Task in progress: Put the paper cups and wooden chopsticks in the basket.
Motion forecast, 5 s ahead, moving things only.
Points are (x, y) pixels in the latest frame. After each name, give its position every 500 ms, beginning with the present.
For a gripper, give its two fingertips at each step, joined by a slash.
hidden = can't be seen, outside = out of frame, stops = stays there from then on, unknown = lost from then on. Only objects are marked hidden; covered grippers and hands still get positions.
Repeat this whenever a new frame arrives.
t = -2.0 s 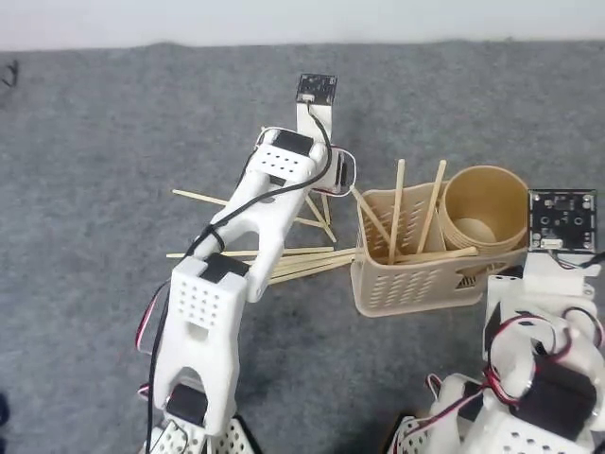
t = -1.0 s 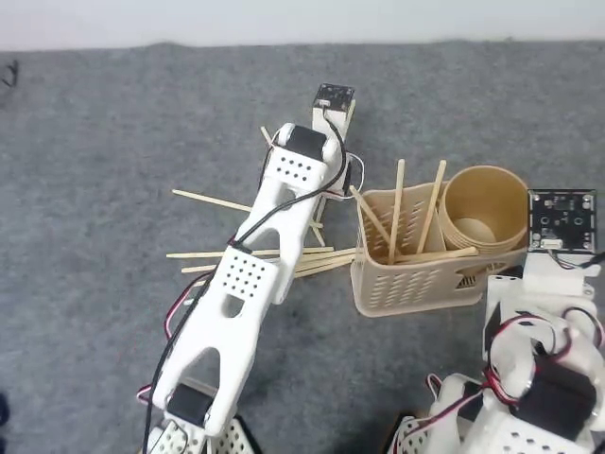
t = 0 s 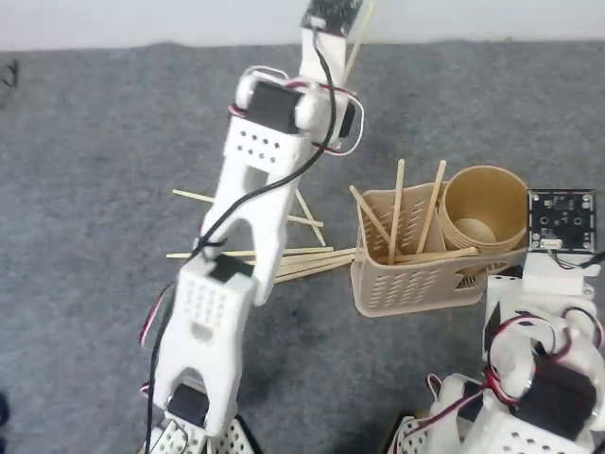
wooden chopstick: (348, 73) (331, 83) (247, 80) (234, 161) (273, 155) (312, 149) (411, 148) (412, 215) stops
left gripper: (340, 83)/(348, 85) (326, 82)/(337, 86) (239, 59)/(256, 60) (225, 171)/(244, 173) (265, 157)/(282, 158) (304, 143)/(320, 144) (391, 188)/(405, 190) (405, 219)/(423, 230) (351, 184)/(377, 192) (236, 189)/(258, 202) (250, 189)/(276, 196)

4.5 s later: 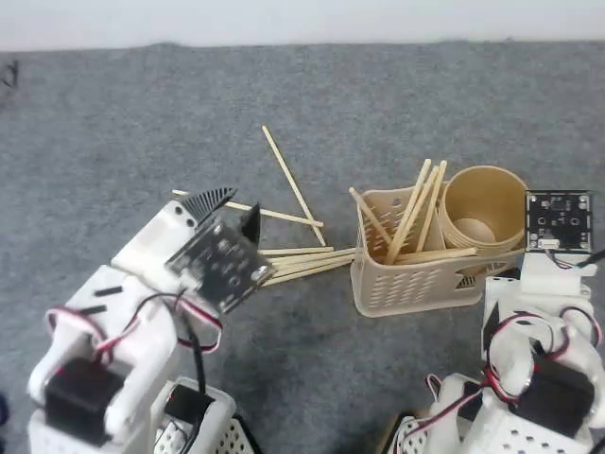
wooden chopstick: (294, 185) (294, 185) (294, 185) (294, 185) (294, 185) (294, 185) (289, 188) (300, 183) (294, 151) (283, 112) (263, 80)
left gripper: (236, 189)/(258, 202) (250, 189)/(276, 196) (263, 189)/(294, 189) (276, 187)/(309, 182) (279, 181)/(308, 173) (275, 180)/(300, 170) (276, 177)/(288, 173) (290, 160)/(298, 158) (286, 130)/(295, 129) (277, 98)/(287, 99) (259, 69)/(271, 70)

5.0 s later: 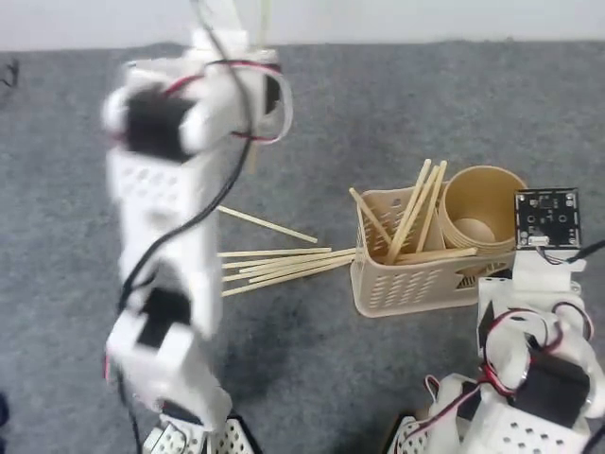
wooden chopstick: (260, 78) (311, 104) (361, 129) (403, 143) (419, 167) (415, 224) (410, 219) (410, 219) (410, 219) (413, 223) (421, 238)
left gripper: (256, 66)/(268, 67) (303, 104)/(315, 105) (350, 141)/(363, 143) (390, 162)/(403, 166) (408, 171)/(424, 181) (392, 204)/(419, 224) (314, 206)/(343, 229) (226, 215)/(243, 238) (231, 225)/(239, 258) (250, 231)/(255, 261) (254, 229)/(260, 258)
right gripper: (508, 269)/(516, 271) (519, 271)/(529, 274) (531, 273)/(542, 276) (537, 273)/(549, 276) (533, 269)/(545, 272) (531, 268)/(543, 270) stops

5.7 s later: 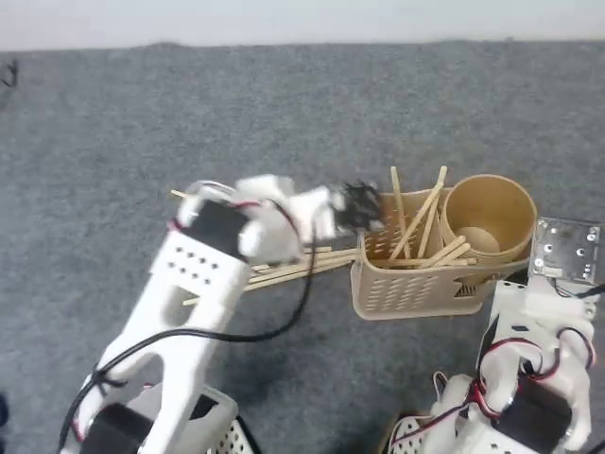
wooden chopstick: (265, 262) (265, 262) (265, 263) (265, 265) (265, 265) (265, 262) (266, 262) (266, 260) (266, 255) (266, 253) (264, 243)
left gripper: (261, 225)/(268, 253) (251, 226)/(260, 253) (246, 230)/(255, 255) (247, 237)/(255, 261) (250, 246)/(255, 267) (249, 249)/(254, 264) (249, 245)/(254, 263) (250, 247)/(255, 263) (252, 247)/(255, 259) (252, 247)/(254, 256) (252, 239)/(254, 247)

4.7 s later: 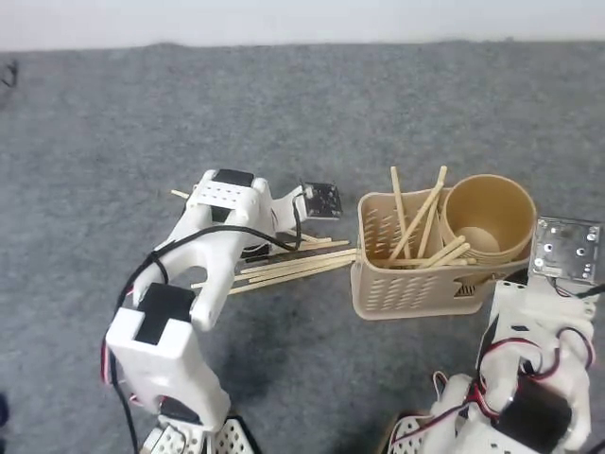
wooden chopstick: (266, 253) (263, 237) (263, 197) (248, 125) (277, 108) (363, 158) (410, 224) (427, 255) stops
left gripper: (252, 248)/(254, 256) (252, 234)/(254, 242) (254, 195)/(257, 203) (241, 124)/(250, 130) (273, 115)/(287, 114) (359, 169)/(373, 171) (379, 190)/(408, 203) (285, 178)/(319, 206) (220, 191)/(242, 224) (217, 228)/(224, 259) (224, 238)/(229, 260)

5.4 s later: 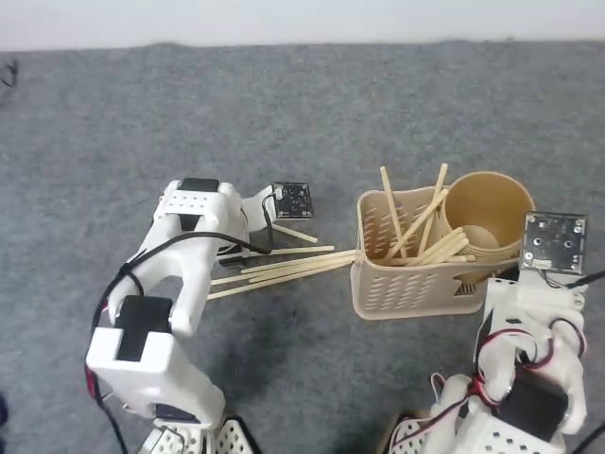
wooden chopstick: (251, 254) (250, 243) (273, 222) (313, 194) (352, 166) (383, 167) (409, 186) (427, 205) (416, 219) stops
left gripper: (230, 247)/(233, 260) (230, 239)/(232, 248) (255, 224)/(259, 230) (296, 204)/(304, 209) (336, 184)/(349, 188) (375, 176)/(392, 184) (412, 176)/(434, 191) (426, 171)/(454, 191) (316, 162)/(356, 174) (127, 211)/(168, 209) (90, 270)/(126, 264)
right gripper: (515, 267)/(526, 270) (515, 266)/(525, 269) (514, 266)/(525, 269) (514, 266)/(525, 269) (514, 266)/(525, 269) (514, 266)/(524, 269) (514, 266)/(524, 269) (513, 267)/(524, 269) (515, 259)/(526, 261) (489, 232)/(502, 231) (341, 235)/(344, 244)

